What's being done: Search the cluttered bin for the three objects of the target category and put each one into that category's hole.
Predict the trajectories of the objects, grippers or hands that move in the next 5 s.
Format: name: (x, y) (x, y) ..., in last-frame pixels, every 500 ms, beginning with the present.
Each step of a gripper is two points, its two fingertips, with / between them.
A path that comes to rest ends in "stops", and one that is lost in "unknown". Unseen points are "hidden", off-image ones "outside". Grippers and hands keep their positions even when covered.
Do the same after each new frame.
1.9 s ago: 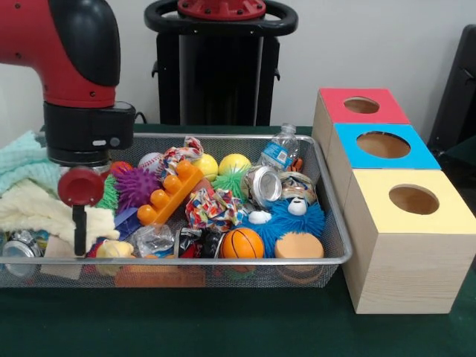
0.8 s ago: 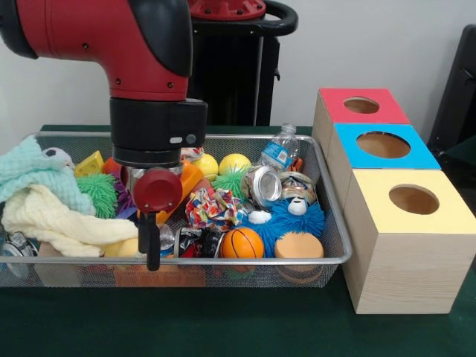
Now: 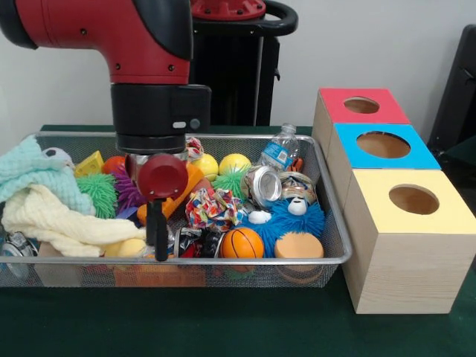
gripper: (186, 245)/(175, 235) (248, 230)/(231, 223) (246, 218)/(230, 211) (190, 202)/(182, 194) (153, 193)/(148, 185) (154, 215)/(149, 207) (160, 229)/(155, 220) (148, 219)/(143, 212) (141, 213)/(136, 206) (149, 218)/(143, 212) (119, 222)/(117, 217)

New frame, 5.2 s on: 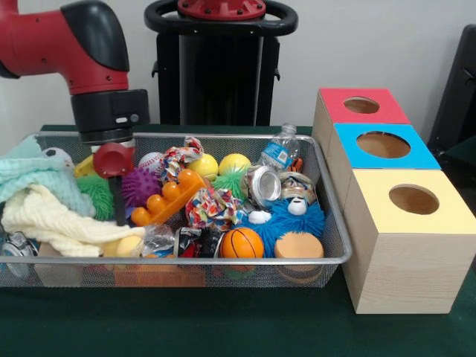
pale yellow cloth: (63, 222) (63, 222) (62, 223) (60, 225) (62, 225) (68, 225) (71, 225) (70, 225) (60, 224) (58, 217) (59, 210)
mint green cloth: (37, 177) (37, 177) (37, 177) (37, 177) (37, 177) (37, 177) (37, 177) (37, 177) (35, 177) (31, 174) (28, 172)
yellow plush duck: (123, 252) (123, 253) (126, 255) (124, 257) (126, 258) (131, 258) (137, 258) (139, 257) (134, 252) (131, 249) (131, 249)
long orange toy block: (160, 273) (162, 273) (172, 273) (172, 273) (172, 273) (175, 273) (176, 273) (176, 273) (173, 273) stops
gripper: (123, 222)/(121, 217) (112, 223)/(112, 217) (112, 233)/(111, 226) (106, 251)/(105, 245) (111, 253)/(109, 247) (118, 253)/(115, 247) (122, 254)/(119, 247) (116, 254)/(116, 254) (103, 250)/(103, 250) (83, 208)/(83, 208) (85, 185)/(85, 185)

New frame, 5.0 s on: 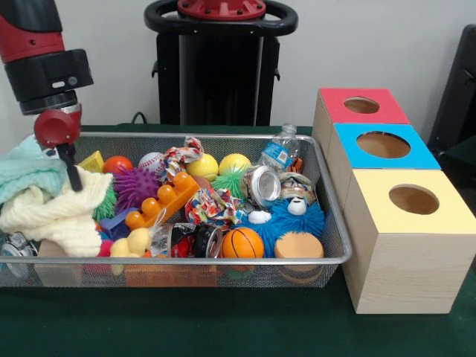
pale yellow cloth: (59, 210) (70, 210) (84, 206) (121, 186) (135, 173) (135, 173) (130, 184) stops
mint green cloth: (28, 172) (32, 173) (35, 173) (41, 174) (51, 176) (51, 176) (49, 181) stops
gripper: (79, 187)/(79, 187) (102, 182)/(102, 182) (115, 183)/(115, 183) (168, 160)/(168, 160) (202, 141)/(202, 141) (201, 141)/(201, 141) (207, 143)/(194, 138) (183, 141)/(174, 134) (128, 163)/(120, 155) (67, 226)/(63, 215) (86, 269)/(80, 257)

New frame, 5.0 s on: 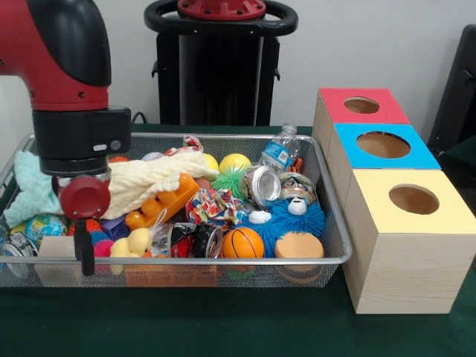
crushed black and red can: (195, 241) (195, 241) (195, 241) (195, 241) (195, 241) (195, 241) (191, 237) (172, 240) (176, 242) stops
gripper: (87, 269)/(80, 258) (91, 268)/(82, 257) (103, 255)/(94, 246) (115, 203)/(111, 194) (128, 203)/(123, 194) (210, 259)/(198, 249) (238, 276)/(225, 266) (194, 270)/(185, 260) (147, 246)/(143, 236) (138, 237)/(134, 228) (151, 232)/(145, 224)

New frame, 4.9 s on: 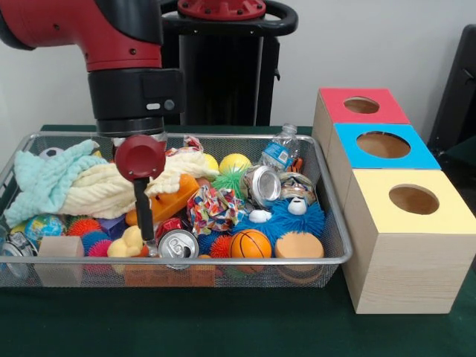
crushed black and red can: (176, 242) (176, 242) (176, 242) (176, 242) (176, 242) (176, 242) (176, 242) (176, 242) (176, 242) (181, 238) (182, 229)
crumpled multicoloured paper: (215, 210) (215, 210) (215, 210) (215, 210) (215, 210) (215, 210) (215, 210) (215, 210) (215, 210) (219, 206) (220, 200)
gripper: (144, 236)/(139, 228) (176, 209)/(168, 202) (217, 177)/(205, 171) (197, 173)/(188, 166) (146, 162)/(143, 154) (109, 185)/(108, 175) (110, 217)/(108, 206) (121, 220)/(118, 209) (139, 229)/(133, 220) (173, 251)/(163, 244) (183, 250)/(171, 244)

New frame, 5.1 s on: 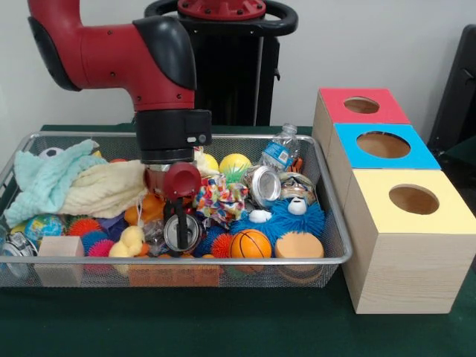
yellow plush duck: (127, 248) (120, 250) (120, 250) (120, 250) (120, 250) (120, 250) (120, 250) (121, 252) (121, 258) (119, 260) (110, 262)
crushed black and red can: (182, 228) (169, 225) (171, 228) (173, 229) (175, 230) (175, 231) (175, 231) (175, 231) (181, 231) stops
gripper: (182, 246)/(170, 241) (157, 220)/(150, 215) (132, 207)/(127, 202) (139, 208)/(134, 203) (180, 211)/(170, 207) (149, 193)/(143, 191) (109, 178)/(108, 174) (124, 232)/(120, 227) (149, 261)/(143, 255) (147, 261)/(140, 255) (135, 260)/(130, 254)

